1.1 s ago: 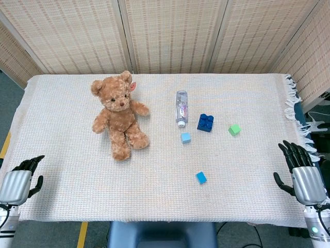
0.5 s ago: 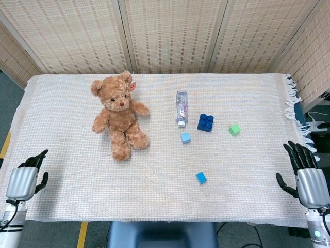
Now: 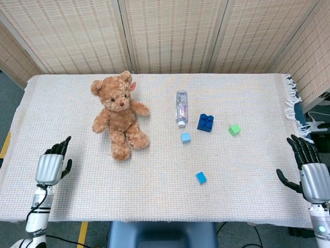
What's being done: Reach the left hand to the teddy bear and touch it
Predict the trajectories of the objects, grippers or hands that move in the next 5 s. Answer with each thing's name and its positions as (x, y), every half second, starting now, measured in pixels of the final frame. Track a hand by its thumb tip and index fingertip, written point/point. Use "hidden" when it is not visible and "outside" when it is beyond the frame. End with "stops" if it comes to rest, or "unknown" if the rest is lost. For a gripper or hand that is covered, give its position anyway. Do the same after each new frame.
left robot hand: (70, 160)/(71, 136) (85, 141)/(82, 118) (90, 136)/(84, 116) (102, 137)/(95, 118) (109, 136)/(99, 116) (110, 136)/(99, 114) (108, 133)/(101, 120) (106, 134)/(100, 122) (107, 136)/(100, 124) (108, 136)/(101, 123) (107, 132)/(101, 119)
right robot hand: (277, 169)/(287, 138) (275, 173)/(283, 141) (275, 174)/(283, 141) (277, 173)/(286, 140) (275, 172)/(285, 139) (274, 171)/(282, 139) (272, 171)/(278, 139) (271, 171)/(277, 140) stops

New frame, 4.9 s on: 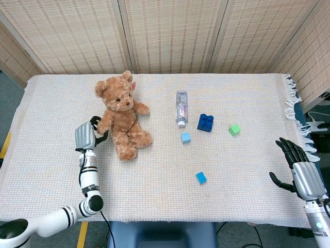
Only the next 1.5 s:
left robot hand: (107, 132)/(101, 119) (107, 132)/(101, 119) (105, 138)/(99, 123) (95, 142)/(92, 116)

